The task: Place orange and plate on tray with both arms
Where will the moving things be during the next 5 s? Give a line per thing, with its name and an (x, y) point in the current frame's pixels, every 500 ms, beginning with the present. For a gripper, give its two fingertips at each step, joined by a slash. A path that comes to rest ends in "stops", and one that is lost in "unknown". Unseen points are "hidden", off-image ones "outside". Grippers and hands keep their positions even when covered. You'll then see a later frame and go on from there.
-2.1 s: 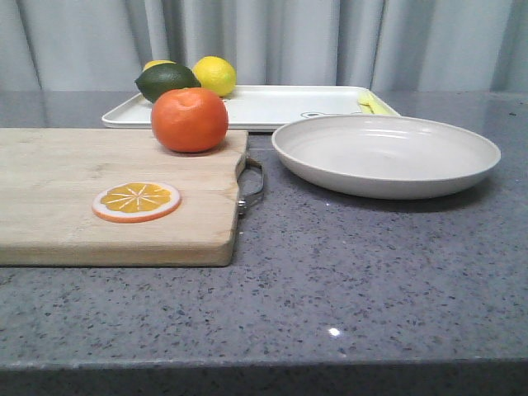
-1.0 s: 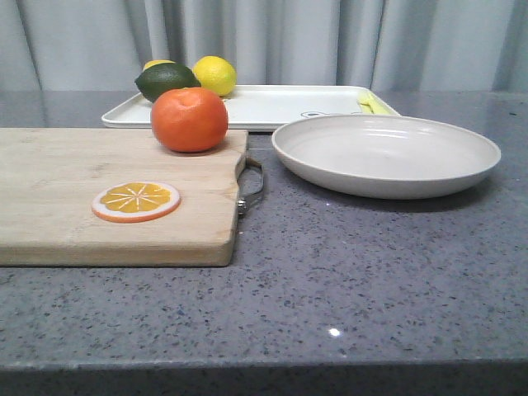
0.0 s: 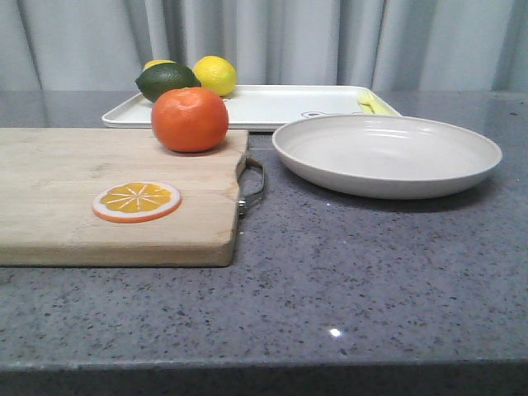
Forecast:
whole orange: (190, 120) (190, 120) (190, 120) (190, 120) (190, 120) (190, 120) (190, 120) (196, 111) (228, 71) (265, 47) (322, 91)
robot's left gripper: outside outside outside outside outside (146, 19)/(194, 16) (172, 78)/(217, 78) (177, 121)/(221, 123) (182, 121)/(217, 123) (283, 36)/(324, 28) (378, 114)/(426, 112)

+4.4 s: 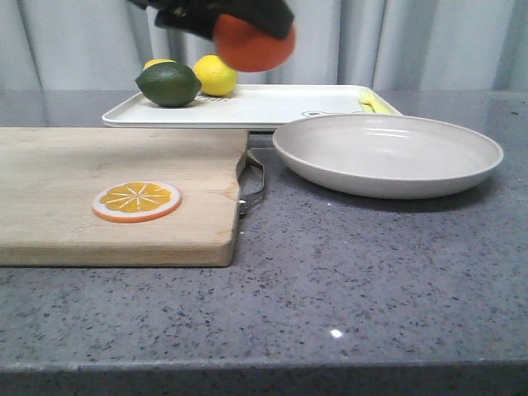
whole orange: (254, 38) (311, 82) (367, 126) (381, 136) stops
robot's left gripper: (249, 47)/(285, 40) (378, 103)/(426, 101) (375, 140)/(422, 141) (372, 131)/(432, 131) outside outside outside outside stops
robot's right gripper: outside outside outside outside outside outside outside outside (512, 18)/outside (455, 103)/(504, 118) (444, 149)/(492, 163)

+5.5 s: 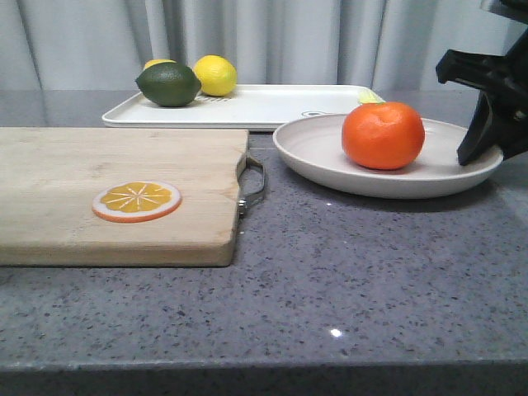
whole orange: (383, 136) (375, 131) (344, 26) (300, 50) (290, 82) (287, 85) (283, 89) stops
round white plate: (387, 156) (382, 153) (346, 43) (300, 62) (289, 91) (288, 95) (286, 99) stops
robot's right gripper: (455, 161)/(471, 166) (461, 137)/(465, 139) (423, 35)/(426, 37) (358, 71)/(361, 72) (344, 102)/(347, 103) (342, 100)/(346, 103) (327, 70)/(350, 87) outside outside outside outside

